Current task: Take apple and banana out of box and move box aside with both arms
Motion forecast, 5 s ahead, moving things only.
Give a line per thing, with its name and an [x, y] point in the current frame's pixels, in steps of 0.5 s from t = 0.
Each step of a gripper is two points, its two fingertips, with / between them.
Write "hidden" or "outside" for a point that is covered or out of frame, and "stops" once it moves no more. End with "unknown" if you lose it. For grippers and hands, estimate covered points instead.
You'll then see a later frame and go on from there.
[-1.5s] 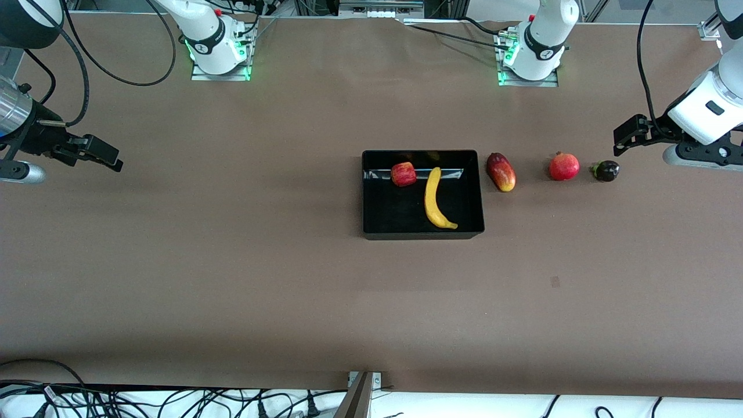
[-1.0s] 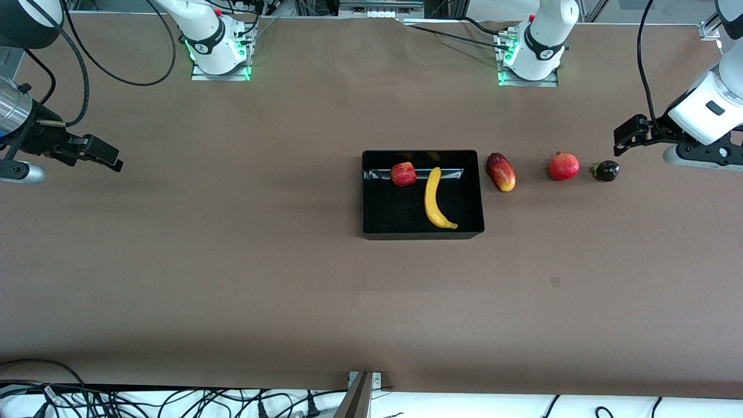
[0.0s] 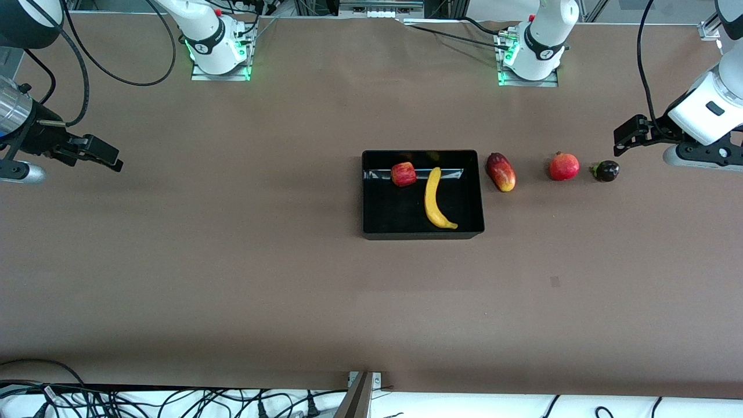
red apple: [403, 174] [403, 174] [403, 174] [403, 174] [403, 174] [403, 174] hidden hidden hidden hidden [525, 205]
robot's left gripper: [617, 152]/[665, 157] [617, 152]/[664, 157] [602, 155]/[648, 158] [497, 181]/[535, 171] [430, 192]/[462, 179] [399, 194]/[427, 182] [388, 188]/[414, 177] [390, 182]/[414, 171] [391, 181]/[410, 172] [415, 186]/[437, 175] [510, 209]/[535, 203]

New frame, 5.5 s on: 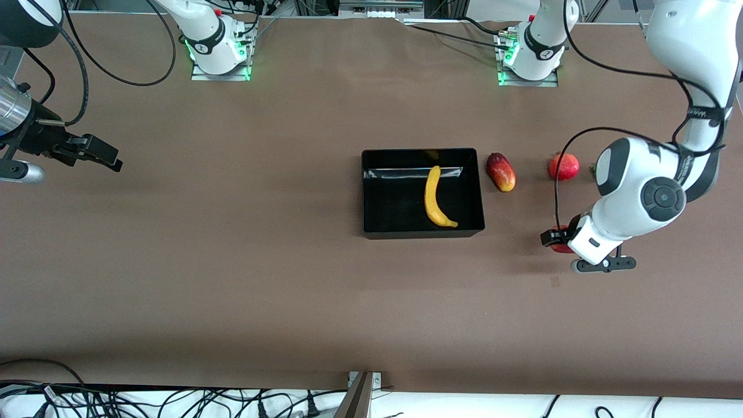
red apple: [562, 240] [553, 250] [549, 255] [547, 257] [530, 260] [527, 259] [532, 260] stops
robot's left gripper: [546, 243]/[572, 241] [537, 254]/[560, 253] [538, 257]/[561, 257] [532, 253]/[563, 251] [474, 214]/[506, 205] [435, 211]/[463, 198] [418, 210]/[444, 198] [421, 208]/[448, 198] [426, 207]/[438, 203] [438, 199]/[449, 194] [492, 197]/[505, 193]

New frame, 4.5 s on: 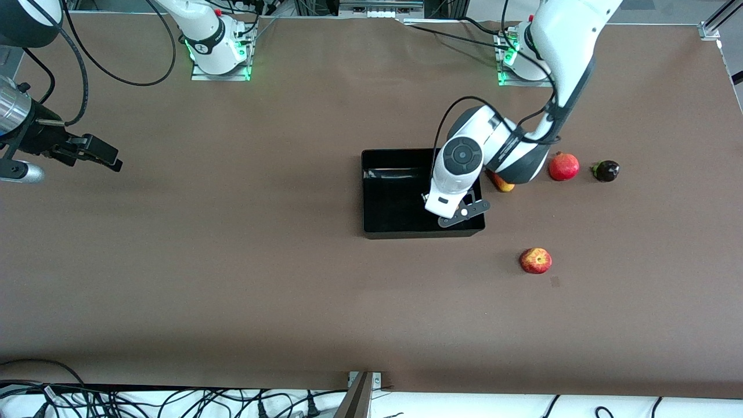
yellow banana: hidden hidden [597, 235] [593, 246] [587, 263] stops
robot's left gripper: [438, 199]/[449, 194] [492, 197]/[504, 193] [570, 228]/[584, 228] [574, 260]/[586, 261] [573, 267]/[585, 268] [577, 256]/[611, 259] [591, 198]/[634, 200] [613, 145]/[660, 150] [611, 117]/[660, 124] [626, 98]/[679, 105] [618, 98]/[670, 102]
robot's right gripper: [76, 162]/[118, 167] [76, 162]/[118, 167] [78, 162]/[120, 167] [86, 165]/[128, 168] [99, 172]/[141, 174] [135, 176]/[176, 172] [214, 183]/[251, 178] [310, 183]/[345, 182] [348, 181]/[379, 181] [358, 187]/[367, 187] [360, 192]/[361, 192]

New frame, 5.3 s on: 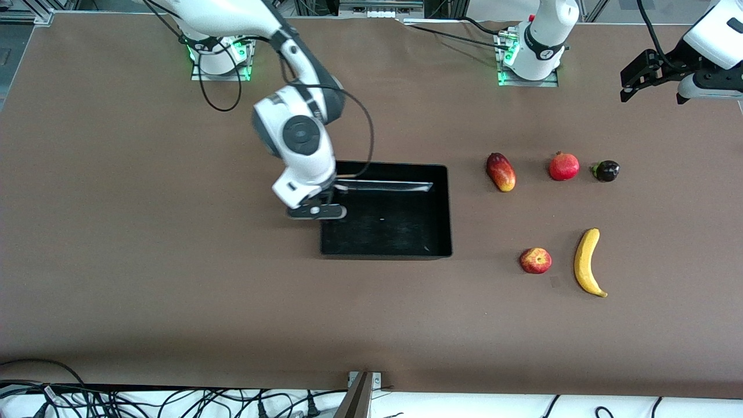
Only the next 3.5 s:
black box: [387, 210] [285, 212] [228, 210] [225, 209] stops
robot's right gripper: [325, 200]/[326, 200] [219, 206]/[220, 206] [175, 205]/[176, 205] [171, 199]/[172, 199] [173, 199]/[174, 199] [159, 203]/[175, 203] [121, 204]/[155, 204] [87, 172]/[128, 171]

